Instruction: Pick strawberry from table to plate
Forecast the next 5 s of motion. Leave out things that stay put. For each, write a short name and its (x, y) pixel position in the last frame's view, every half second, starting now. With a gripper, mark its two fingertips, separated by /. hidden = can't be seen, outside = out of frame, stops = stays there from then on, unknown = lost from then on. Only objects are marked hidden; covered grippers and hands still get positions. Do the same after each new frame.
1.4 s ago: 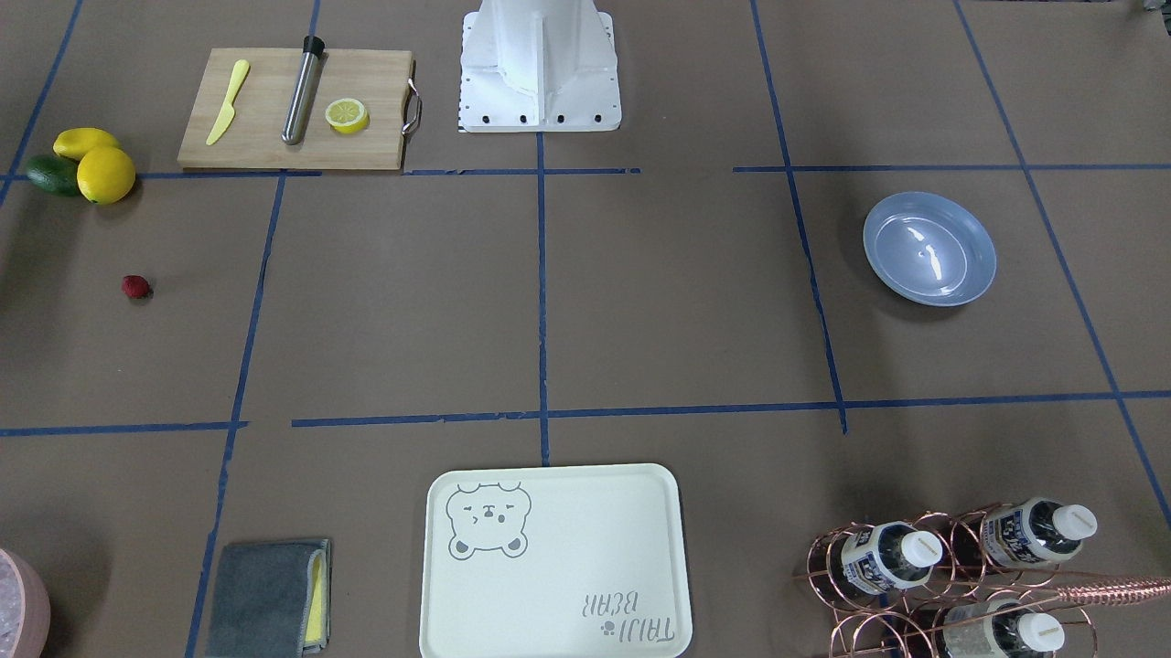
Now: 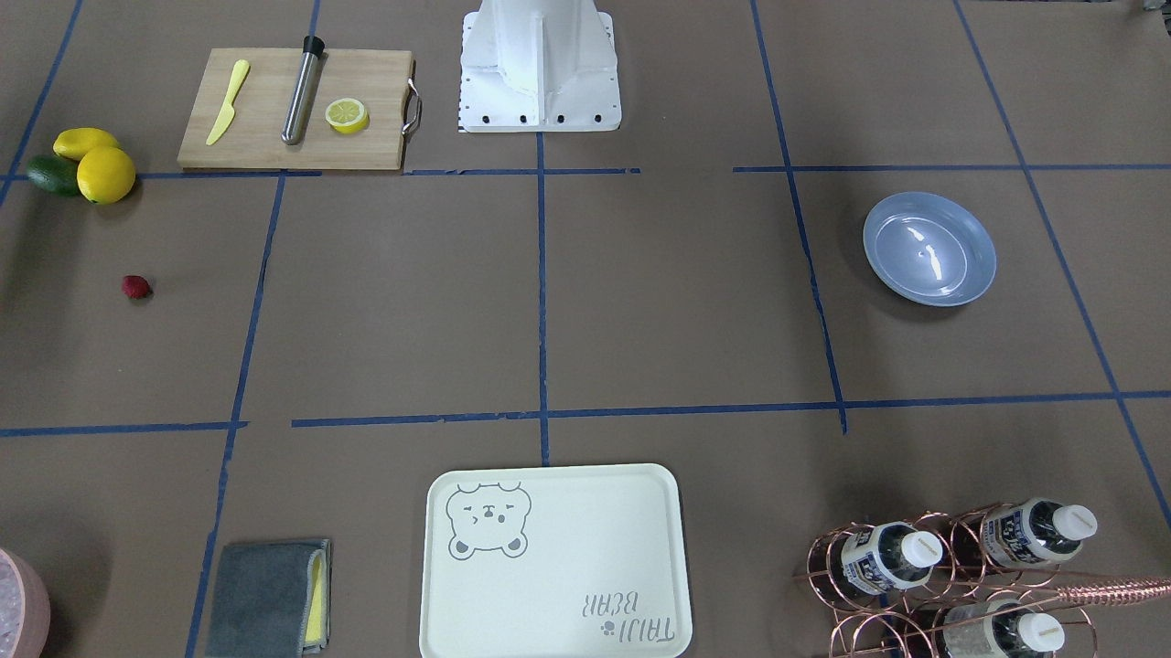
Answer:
blue plate: (929, 249) (929, 249) (929, 249) (929, 249) (929, 249) (929, 249) (910, 247) (836, 239) (763, 232) (690, 235) (618, 246)
right gripper: outside outside outside (1018, 259)/(1069, 274) (1005, 262)/(1045, 273) (993, 265)/(1022, 273) (966, 265)/(985, 270) (897, 257)/(912, 262) (828, 250)/(839, 254) (757, 251)/(766, 255) (683, 258)/(692, 262)

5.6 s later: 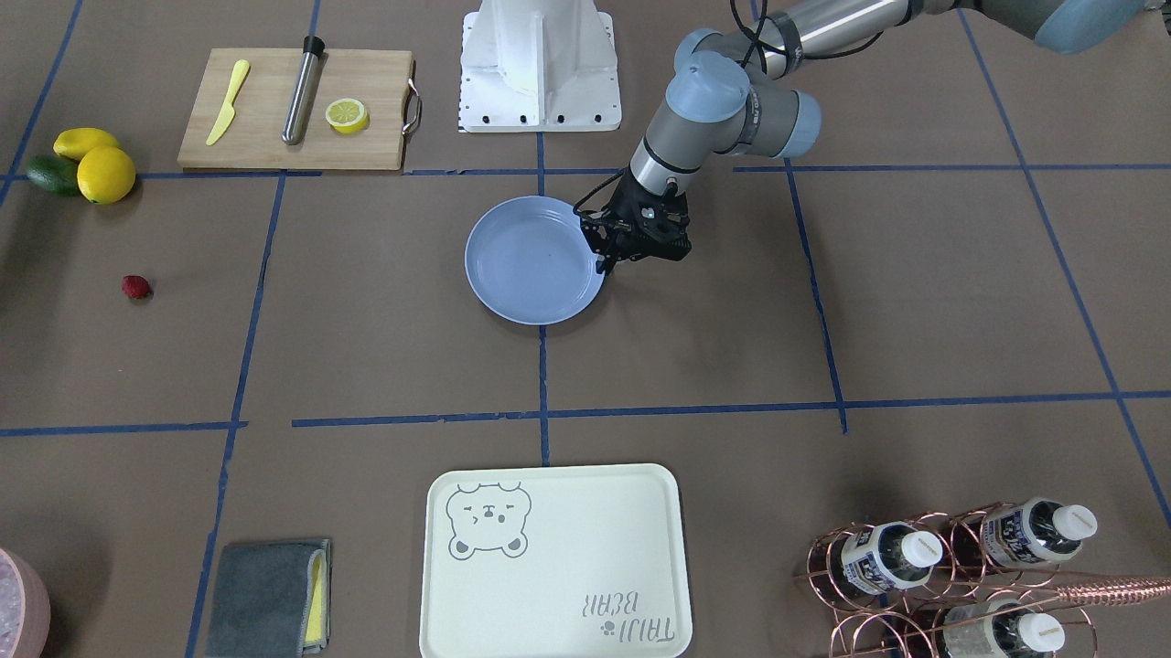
left gripper: outside outside outside outside outside outside (18, 292)/(99, 278) (36, 293)/(112, 279) (63, 294)/(132, 282) (90, 296)/(152, 284) (103, 297)/(155, 288)
right gripper: (598, 267)/(606, 271) (595, 268)/(629, 278) (677, 284)/(737, 301) outside outside outside outside outside outside outside outside

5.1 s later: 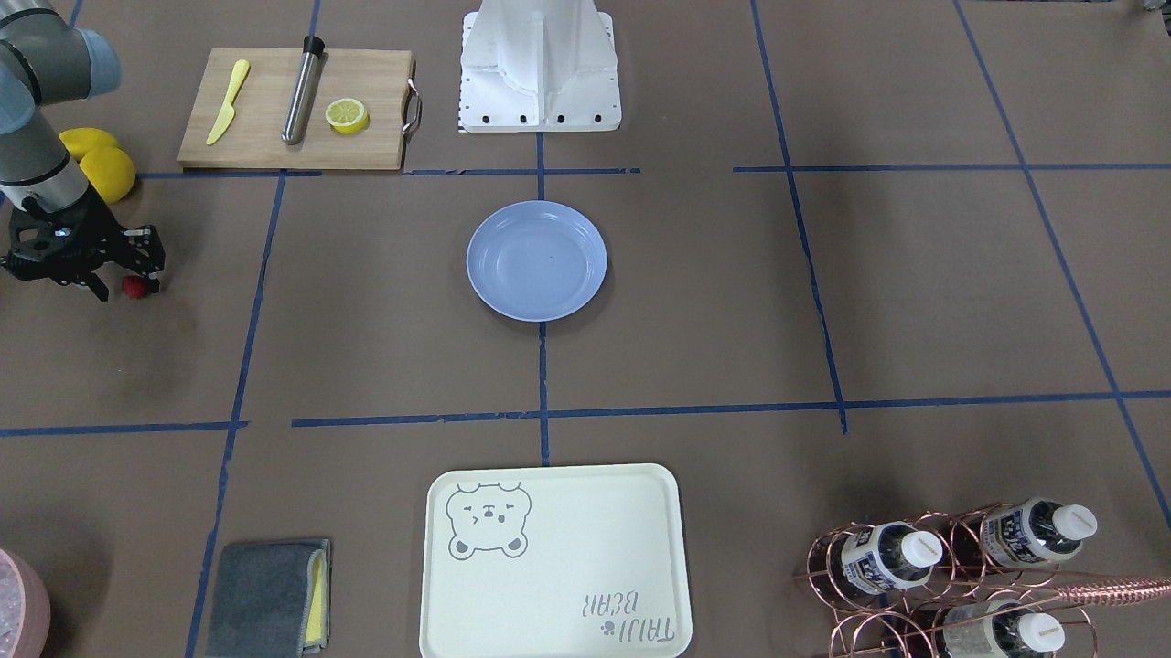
red strawberry: (135, 287) (149, 288) (250, 298) (418, 276) (497, 267) (532, 267) stops
left gripper: (104, 298)/(154, 289) (135, 299)/(164, 292) (239, 309)/(263, 302) (406, 285)/(431, 281) (485, 275)/(510, 273) (519, 274)/(545, 274) (520, 273)/(551, 274) (515, 273)/(554, 274) (503, 269)/(567, 271) (425, 326)/(503, 324) outside

